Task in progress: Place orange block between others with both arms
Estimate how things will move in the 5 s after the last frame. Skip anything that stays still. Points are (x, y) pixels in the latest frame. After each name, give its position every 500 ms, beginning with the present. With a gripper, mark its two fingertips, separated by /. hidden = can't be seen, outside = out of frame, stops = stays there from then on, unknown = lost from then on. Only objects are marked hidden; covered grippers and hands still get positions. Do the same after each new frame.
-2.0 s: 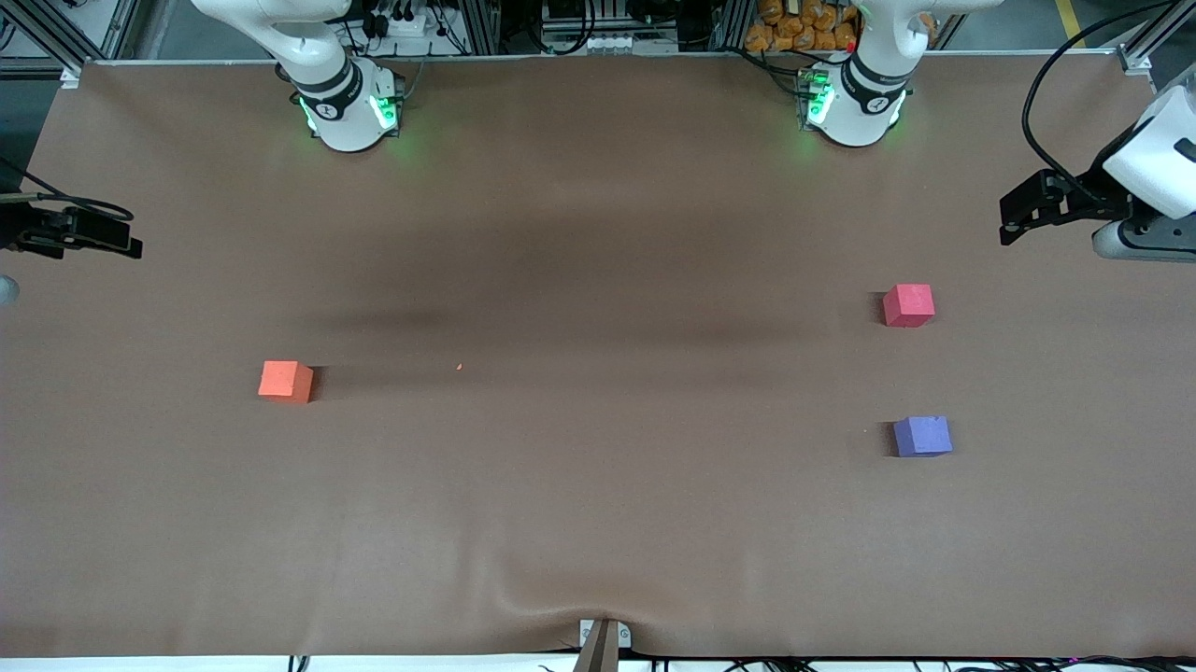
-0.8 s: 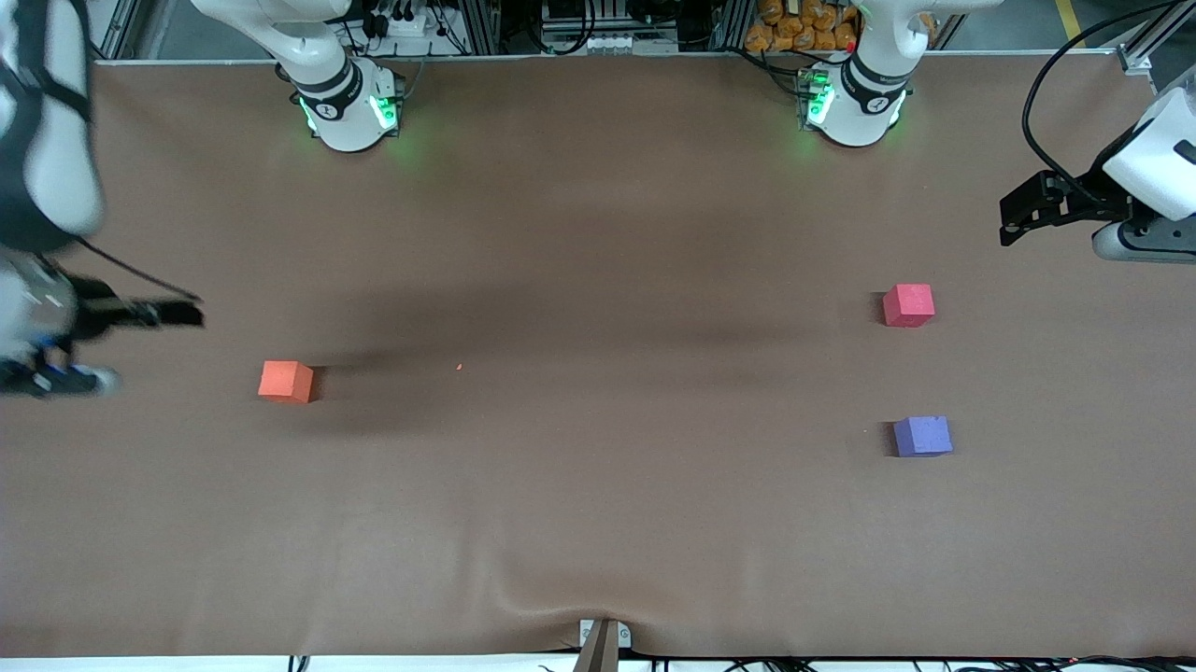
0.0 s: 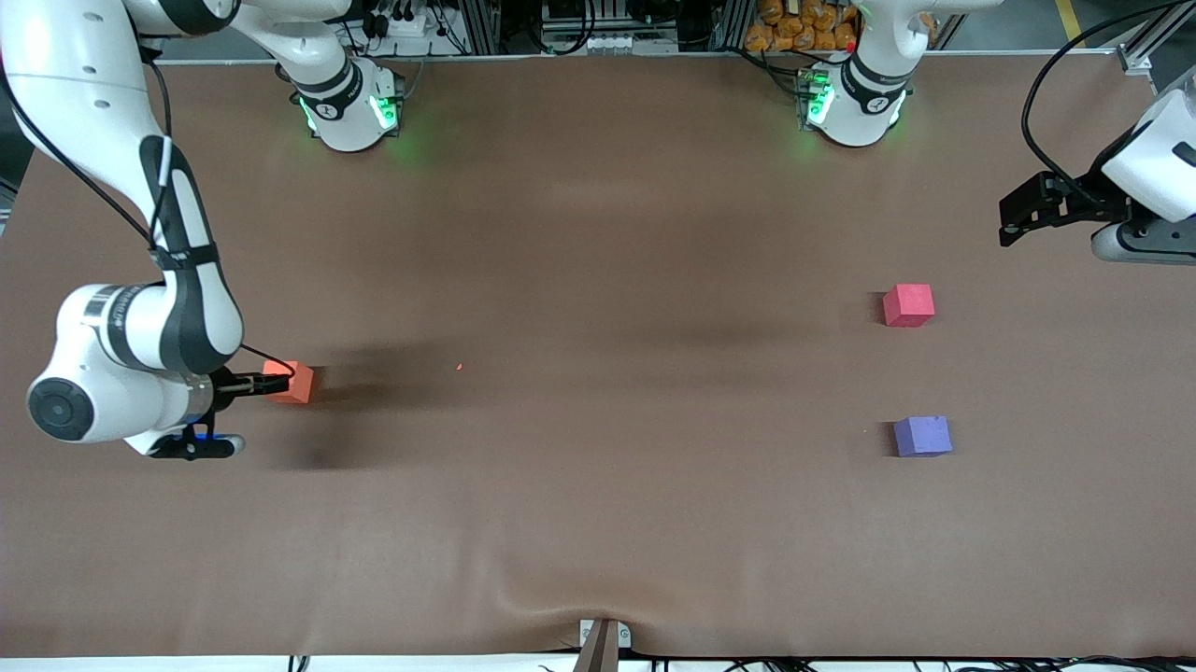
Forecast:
orange block: (286, 381) (286, 381) (286, 381) (343, 373) (420, 363) (497, 352) (546, 336) (562, 327) stops
robot's left gripper: (1005, 240)/(1089, 245) (1005, 240)/(1089, 245) (1006, 240)/(1090, 245) (1005, 241)/(1089, 245) (1005, 242)/(1088, 246) (998, 247)/(1081, 252) (966, 265)/(1043, 271) (902, 285)/(975, 292) (839, 309)/(908, 310) (755, 324)/(818, 323) (632, 324)/(690, 321)
robot's right gripper: (232, 380)/(284, 380) (250, 388)/(298, 388) (259, 381)/(306, 381) (270, 386)/(298, 386) (337, 401)/(365, 399) (474, 354)/(502, 351) (536, 329)/(563, 326) (547, 325)/(577, 322) (529, 341)/(577, 337) (387, 319)/(443, 322) (190, 267)/(257, 268)

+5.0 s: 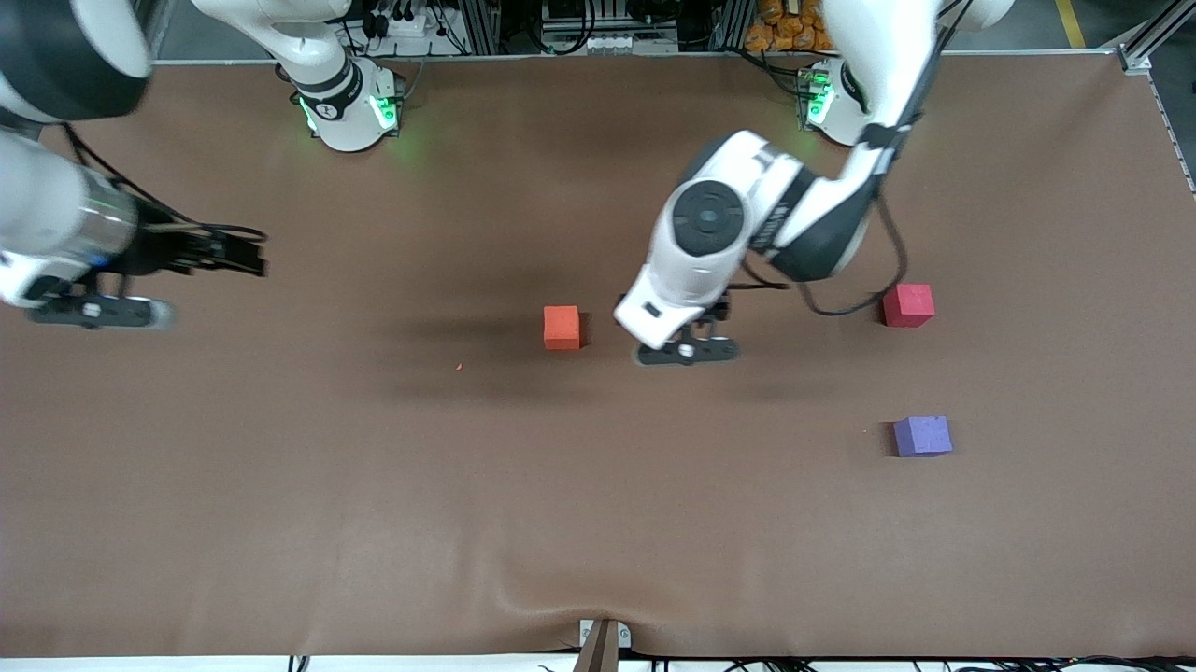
orange block: (561, 327) (561, 327) hidden hidden hidden hidden hidden hidden (693, 378) (752, 369) (805, 360)
robot's left gripper: (639, 324)/(697, 321) (570, 333)/(622, 330) (548, 328)/(597, 326) (538, 330)/(587, 329) (542, 332)/(589, 330) (547, 331)/(576, 329) (555, 346)/(583, 342) (608, 377)/(636, 368) (683, 387)/(711, 374) (739, 379)/(767, 367) (799, 364)/(828, 355)
robot's right gripper: (199, 269)/(266, 270) (81, 268)/(149, 269) (70, 267)/(143, 269) (72, 269)/(146, 270) stops

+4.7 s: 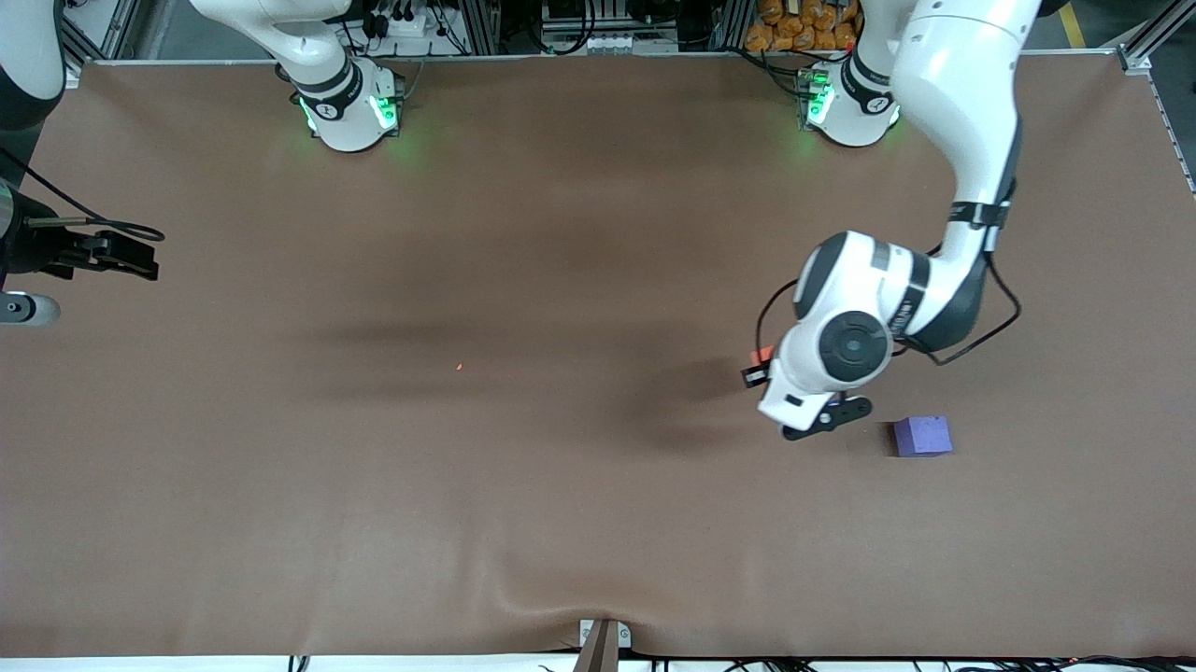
orange block: (779, 364) (829, 355) (878, 348) (910, 360) (912, 370) stops
robot's left gripper: (763, 373)/(792, 362) (829, 359)/(858, 351) (865, 354)/(893, 348) (898, 366)/(925, 360) (903, 376)/(929, 370) (905, 381)/(932, 375) (902, 379)/(929, 375) (893, 375)/(940, 367) (911, 377)/(964, 371) (926, 336)/(988, 334) (956, 275)/(1028, 281)

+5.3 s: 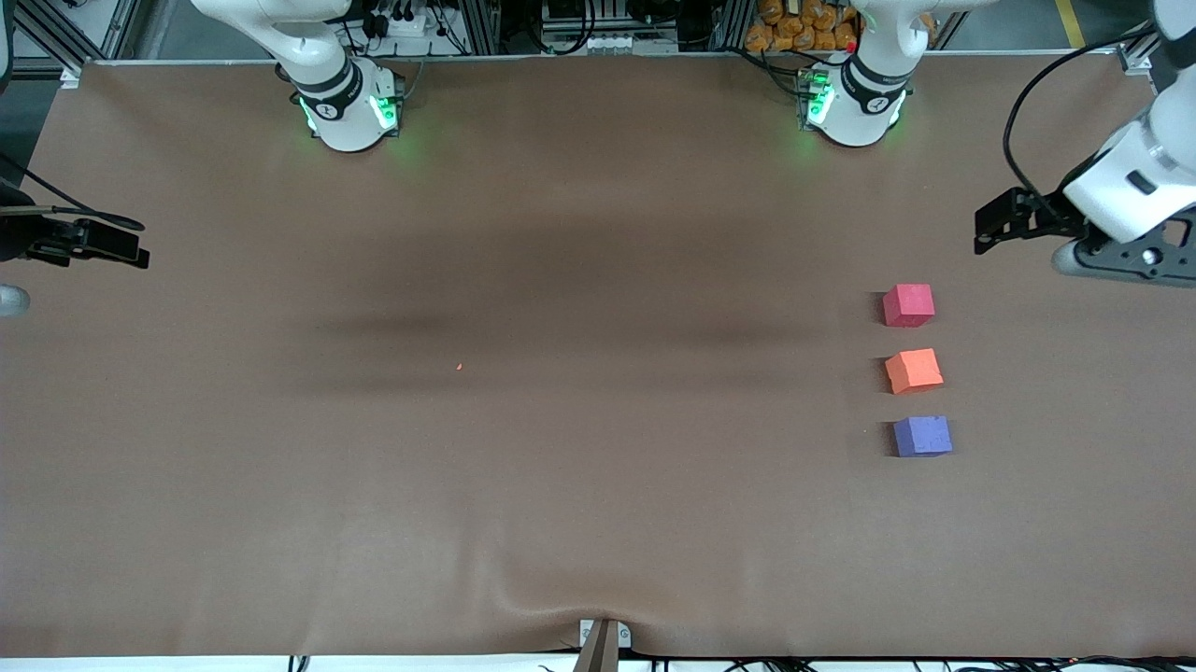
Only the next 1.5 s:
robot's left gripper: (979, 249)/(1056, 257) (999, 235)/(1080, 243) stops

